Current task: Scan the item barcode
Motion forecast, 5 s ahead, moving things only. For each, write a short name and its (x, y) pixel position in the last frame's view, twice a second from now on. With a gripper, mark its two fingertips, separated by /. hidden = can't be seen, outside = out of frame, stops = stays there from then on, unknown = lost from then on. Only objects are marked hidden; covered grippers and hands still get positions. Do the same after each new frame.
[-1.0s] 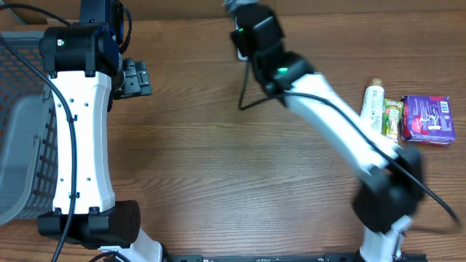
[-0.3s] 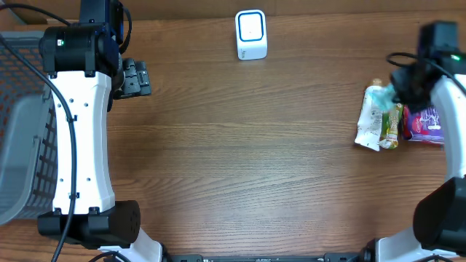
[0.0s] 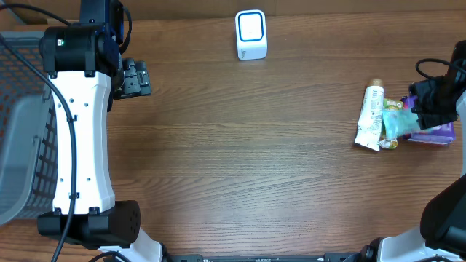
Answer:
robot's left gripper: (93, 95)/(139, 89) (93, 95)/(139, 88) (93, 95)/(139, 88) (93, 95)/(139, 88) (93, 95)/(139, 89) (93, 95)/(139, 88) (93, 95)/(139, 89) (90, 92)/(136, 86) (54, 91)/(113, 79) (101, 122)/(152, 121) (130, 143)/(173, 148)
robot's right gripper: (409, 95)/(419, 119) (416, 82)/(436, 120) (403, 131)/(430, 165) (380, 110)/(425, 116) (351, 137)/(390, 136) (342, 148)/(378, 146) stops

